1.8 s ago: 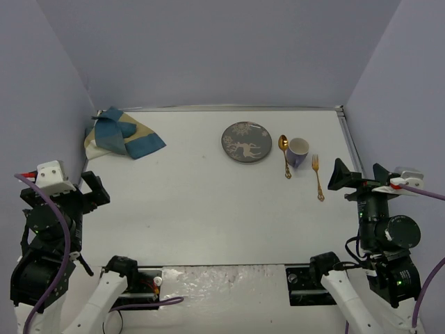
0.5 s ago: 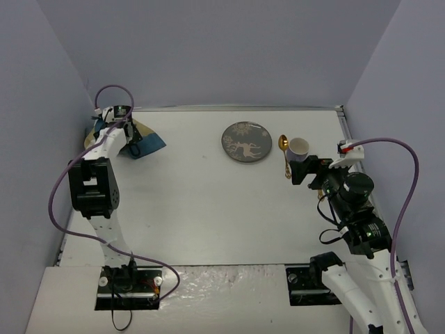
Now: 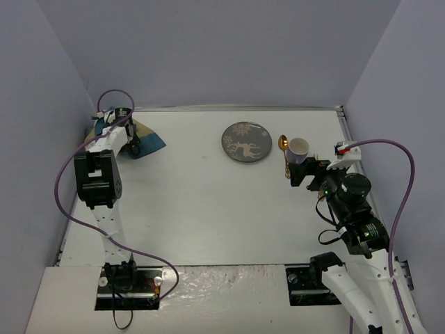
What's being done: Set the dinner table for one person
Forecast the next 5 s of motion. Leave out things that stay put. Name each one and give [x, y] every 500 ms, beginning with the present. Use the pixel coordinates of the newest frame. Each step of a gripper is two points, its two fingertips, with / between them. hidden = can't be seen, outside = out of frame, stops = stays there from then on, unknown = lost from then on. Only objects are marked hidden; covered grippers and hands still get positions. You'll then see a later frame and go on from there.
blue and tan placemat: [122, 136] [122, 136] [121, 133] [118, 116] [153, 183] [161, 155] [181, 175] [192, 206] [192, 212] stops
robot's left gripper: [113, 156]/[129, 148] [117, 153]/[122, 150] [118, 135]/[118, 135] [83, 64]/[83, 64] [150, 175]/[150, 175] [159, 136]/[159, 136] [158, 153]/[158, 153] [156, 217]/[157, 216] [147, 219]/[165, 208] [170, 164]/[192, 161] [175, 167]/[196, 165]
robot's right gripper: [290, 164]/[315, 163] [289, 165]/[314, 164] [289, 165]/[314, 164] [287, 165]/[311, 162] [272, 168]/[293, 164] [262, 171]/[281, 169] [259, 167]/[279, 165] [239, 183]/[260, 179] [227, 193]/[244, 189] [217, 192]/[231, 186] [214, 190]/[227, 183]

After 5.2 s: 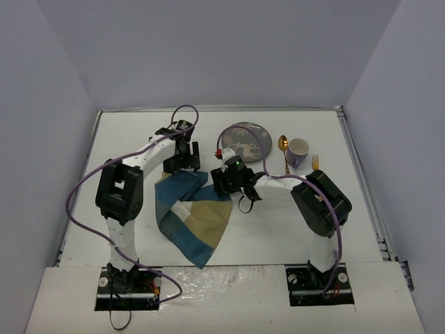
blue and tan placemat: [192, 212] [192, 212] [193, 216] [195, 215] [200, 214] [201, 214] [197, 214] [191, 215] [184, 216] [179, 211] [178, 211]
robot's left gripper: [176, 172]/[195, 170] [185, 174]/[185, 174] [161, 175]/[161, 175] [122, 217]/[143, 208] [143, 170]/[168, 170] [192, 141]/[209, 151] [204, 162]/[211, 166] [169, 164]/[169, 164] [121, 177]/[121, 177] [99, 178]/[113, 176] [134, 169]/[159, 166]
robot's right gripper: [215, 189]/[226, 184] [220, 187]/[222, 186] [228, 184]/[228, 184] [243, 186]/[243, 186] [250, 187]/[250, 187] [248, 188]/[248, 188] [248, 188]/[248, 188] [250, 180]/[250, 180] [250, 171]/[250, 171] [238, 165]/[240, 165] [234, 150]/[256, 148]

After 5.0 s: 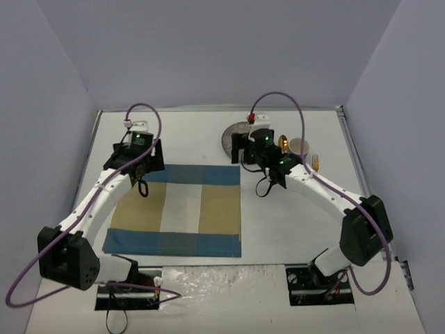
blue and tan placemat: [178, 211] [177, 209] [174, 203] stops
robot's left gripper: [128, 166]/[154, 163] [157, 192]/[180, 190] [153, 186]/[175, 183] [145, 186]/[168, 185] [122, 203]/[145, 194] [125, 199]/[146, 191] [126, 197]/[147, 189] [123, 198]/[144, 189] [111, 162]/[136, 153] [116, 189]/[142, 185] [114, 188]/[141, 185]
robot's right gripper: [233, 152]/[254, 149] [251, 163]/[276, 161] [253, 166]/[277, 164] [242, 176]/[263, 173] [226, 209]/[229, 207] [225, 225]/[227, 224] [224, 226]/[226, 225] [224, 227]/[227, 225] [225, 184]/[245, 181] [257, 159]/[272, 172] [247, 158]/[260, 171]

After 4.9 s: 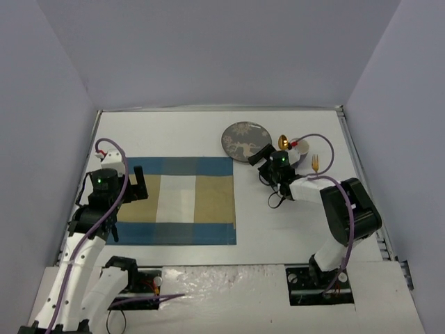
gray reindeer plate: [246, 142] [246, 142] [246, 142] [245, 143] [231, 134] [184, 154] [172, 183] [168, 200] stops
robot's right gripper: [249, 159]/[263, 173] [246, 149]/[255, 163] [249, 155]/[250, 158] [251, 157]/[251, 157] [245, 150]/[245, 150] [207, 152]/[207, 152] [195, 183]/[195, 183] [191, 199]/[191, 199] [189, 199]/[189, 199] [191, 200]/[192, 200] [200, 186]/[214, 186]

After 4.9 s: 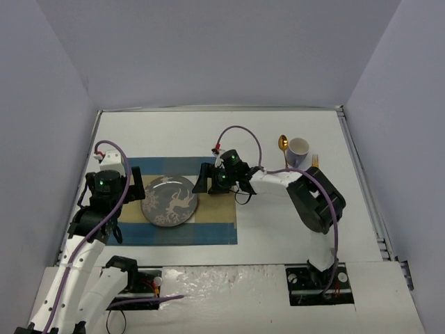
purple mug: [298, 152] hidden hidden [298, 152] [298, 151] [271, 144] [233, 149] [216, 158] stops
robot's right gripper: [193, 191]/[206, 192] [261, 152]/[281, 154] [292, 162]/[308, 165] [292, 164]/[299, 165] [296, 161]/[297, 162] [282, 150]/[283, 150] [235, 157]/[236, 156] [220, 165]/[221, 164] [219, 163]/[220, 162] [220, 168]/[221, 167] [225, 169]/[229, 165]

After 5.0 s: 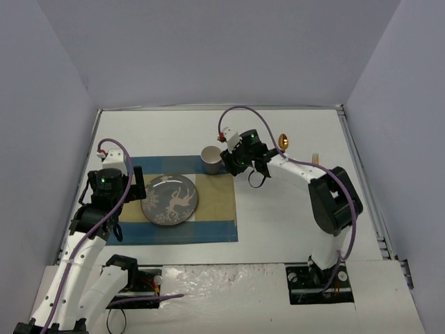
gold spoon: [285, 155] [285, 155] [285, 155] [284, 155] [279, 157] [258, 172] [237, 192] [220, 204] [214, 205] stops
robot's right gripper: [226, 169]/[230, 164] [264, 144]/[277, 140] [277, 157]/[290, 157] [281, 156]/[286, 156] [283, 154]/[283, 154] [266, 163]/[266, 163] [234, 196]/[234, 196] [215, 203]/[215, 203] stops

